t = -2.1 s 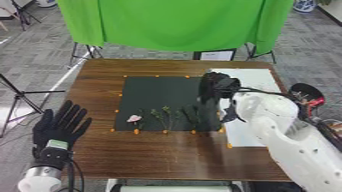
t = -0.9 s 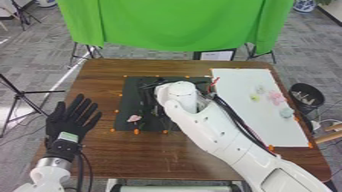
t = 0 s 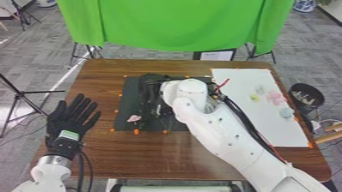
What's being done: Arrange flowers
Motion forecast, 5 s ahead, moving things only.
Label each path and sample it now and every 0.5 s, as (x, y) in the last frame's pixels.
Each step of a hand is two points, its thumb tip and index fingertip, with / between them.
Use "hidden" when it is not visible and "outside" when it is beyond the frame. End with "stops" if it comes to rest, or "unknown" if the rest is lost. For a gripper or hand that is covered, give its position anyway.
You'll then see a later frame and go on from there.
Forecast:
light blue rose: (287, 113) hidden hidden hidden hidden hidden (279, 121) (237, 105) (179, 92) (163, 100) (161, 106)
left hand: (63, 101)/(81, 94) (56, 105)/(75, 97) (53, 108)/(72, 100) (54, 110)/(73, 102) (54, 112)/(73, 104) (55, 114)/(74, 105) (54, 113)/(73, 105) (53, 111)/(72, 103) (56, 108)/(75, 100) (57, 105)/(76, 97) (54, 103)/(74, 95)
right hand: (150, 106)/(142, 99) (186, 89)/(186, 71) (255, 106)/(263, 91) (263, 113)/(270, 99) (271, 120)/(276, 108) (277, 125)/(281, 115) (271, 122)/(276, 116) (230, 107)/(234, 101) (175, 95)/(176, 88) (163, 103)/(160, 96) (168, 106)/(162, 98)

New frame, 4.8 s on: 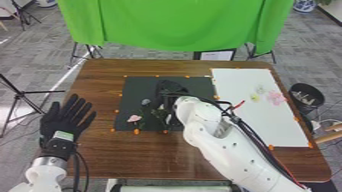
yellow flower: (255, 98) hidden hidden hidden (255, 98) (255, 98) hidden hidden hidden (190, 97) (180, 104)
left hand: (56, 103)/(75, 95) (51, 103)/(71, 95) (47, 104)/(66, 95) (42, 105)/(62, 95) (42, 106)/(62, 97) (43, 107)/(63, 98) (46, 108)/(65, 99) (48, 107)/(67, 98) (47, 108)/(66, 99) stops
right hand: (165, 110)/(157, 102) (173, 100)/(170, 91) (181, 91)/(183, 79) (190, 81)/(196, 67) (238, 95)/(244, 81) (250, 106)/(254, 94) (248, 107)/(254, 100) (245, 105)/(250, 100) (213, 101)/(215, 94) (189, 102)/(189, 95) (180, 108)/(178, 101)

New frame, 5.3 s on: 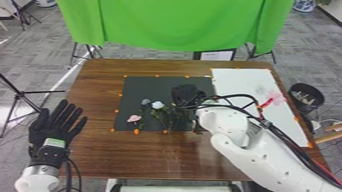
yellow flower: (176, 106) (173, 110) (173, 112) stops
pink lily: (276, 98) (276, 98) (276, 98) (276, 98) (276, 98) (275, 98) (270, 103) (245, 106) (202, 101) (188, 101) (190, 105)
right hand: (176, 109)/(174, 102) (175, 112)/(170, 105) (178, 112)/(174, 100) (197, 102)/(199, 86) (267, 95)/(272, 75) (274, 106)/(277, 90) (266, 112)/(268, 101) (243, 110)/(242, 102) (202, 107)/(199, 98) (188, 106)/(185, 97) (191, 107)/(187, 98)

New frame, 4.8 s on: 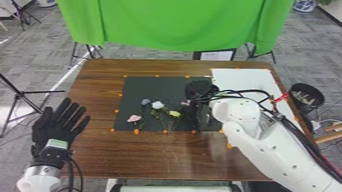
right hand: (191, 107)/(187, 99) (191, 107)/(187, 97) (191, 103)/(192, 88) (199, 100)/(200, 83) (232, 92)/(236, 73) (257, 93)/(259, 79) (257, 99)/(258, 89) (252, 102)/(253, 95) (221, 103)/(221, 97) (203, 118)/(205, 110) (216, 101)/(217, 91)

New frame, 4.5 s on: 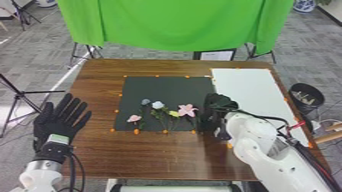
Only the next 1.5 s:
left hand: (50, 103)/(69, 94) (46, 103)/(66, 94) (42, 103)/(62, 94) (38, 103)/(58, 93)
right hand: (203, 118)/(205, 110) (216, 101)/(217, 91) (230, 84)/(229, 72) (244, 66)/(240, 53)

